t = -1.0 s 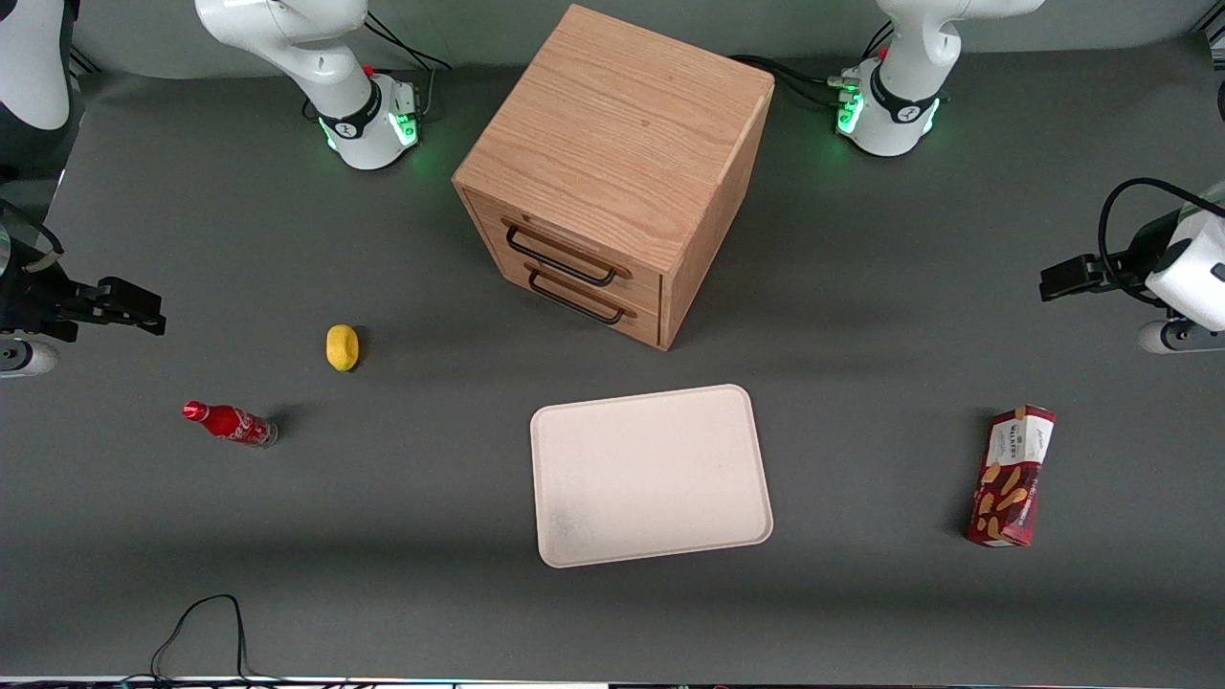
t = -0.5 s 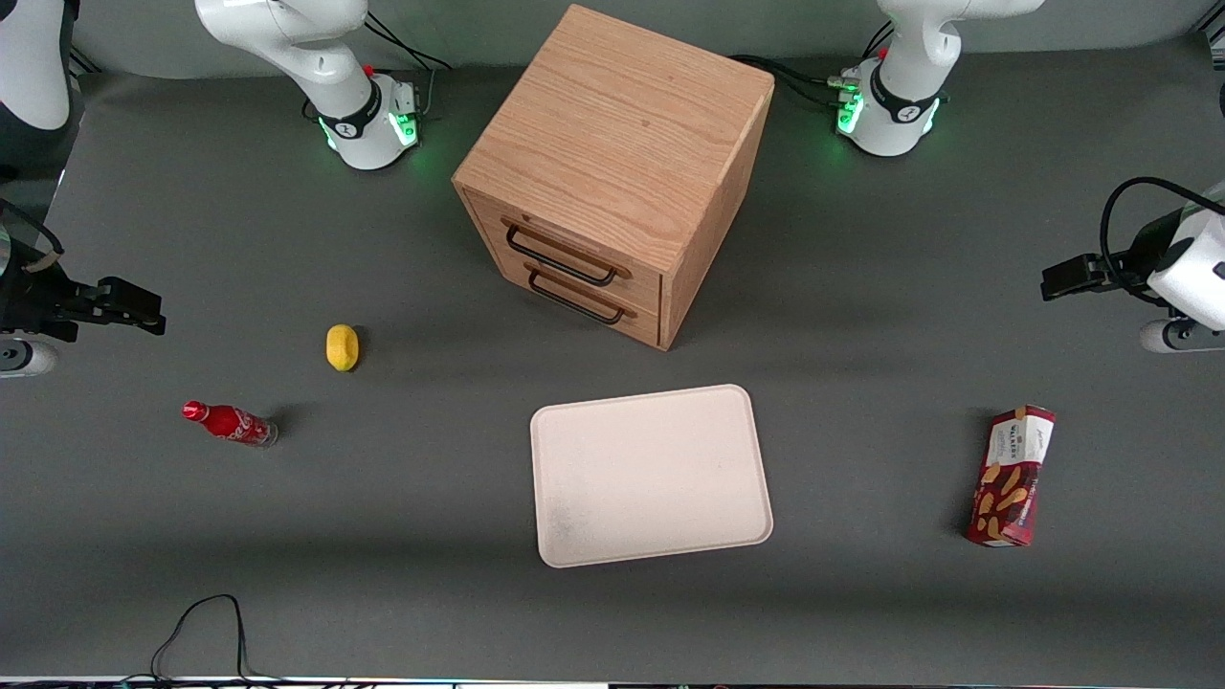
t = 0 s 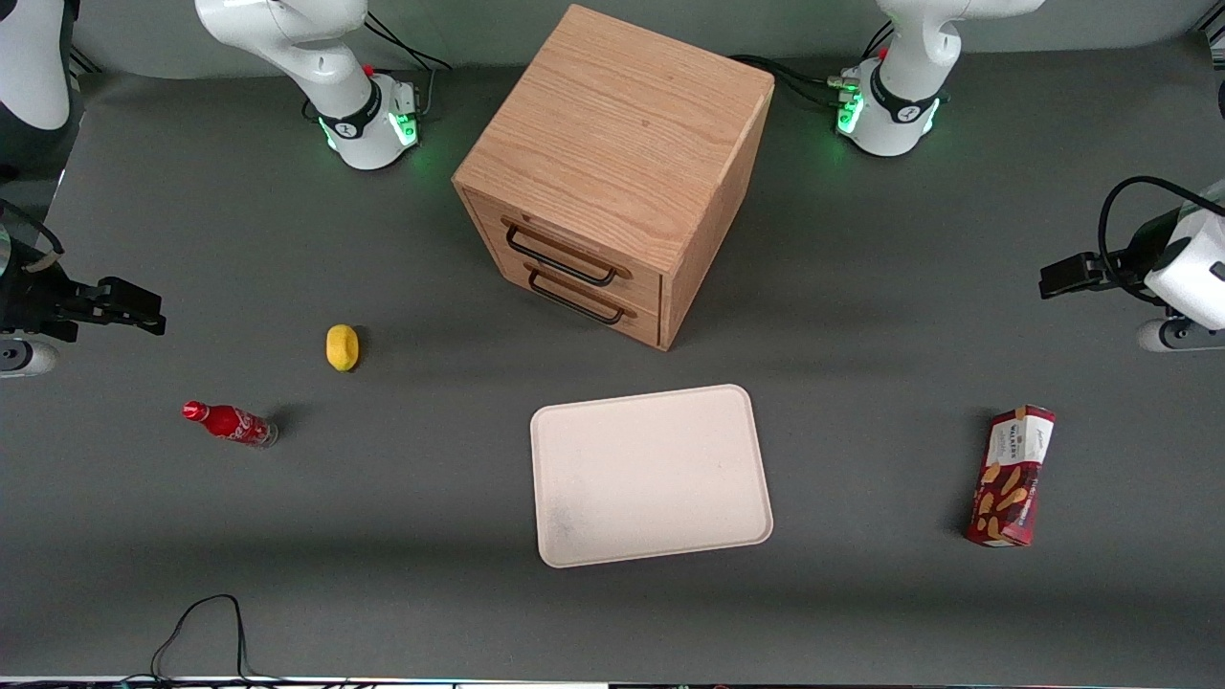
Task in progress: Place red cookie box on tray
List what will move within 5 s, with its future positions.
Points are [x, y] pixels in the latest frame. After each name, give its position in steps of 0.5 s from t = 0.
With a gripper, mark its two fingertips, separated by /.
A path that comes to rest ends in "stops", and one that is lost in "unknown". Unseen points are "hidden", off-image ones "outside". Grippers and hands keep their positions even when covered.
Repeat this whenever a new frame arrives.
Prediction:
red cookie box: [1011, 477] [1011, 477] [1011, 477] [1011, 477] [1011, 477] [1011, 477] [1011, 477] [1011, 477] [1011, 477] [1009, 475] [1020, 443]
gripper: [1044, 291]/[1123, 286] [1047, 292]/[1126, 286] [1064, 289]/[1147, 297] [1153, 331]/outside [1107, 365]/[1183, 396] [1027, 448]/[1088, 478] [1005, 470]/[1063, 498] [986, 465]/[1040, 491] [991, 469]/[1027, 486] [1005, 477]/[1009, 479] [1012, 456]/[1016, 458]

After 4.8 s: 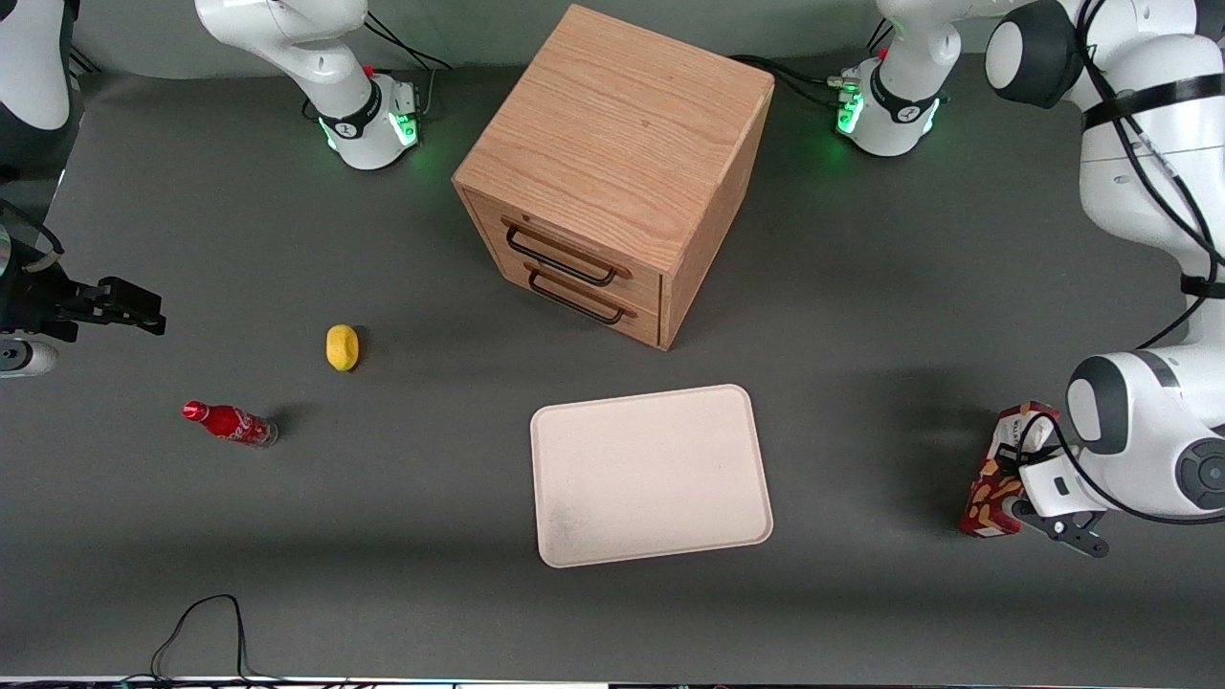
red cookie box: [1007, 469] [1043, 396] [1092, 307] [1010, 318] [808, 382] [739, 446] [739, 457] stops
gripper: [1004, 470]/[1008, 471] [1038, 398]/[1043, 400] [1087, 310]/[1093, 311] [996, 322]/[1002, 323] [796, 387]/[802, 386] [738, 448]/[742, 447] [736, 460]/[740, 460] [734, 463]/[738, 462] [723, 465]/[749, 461] [747, 450]/[804, 441] [853, 377]/[922, 370]

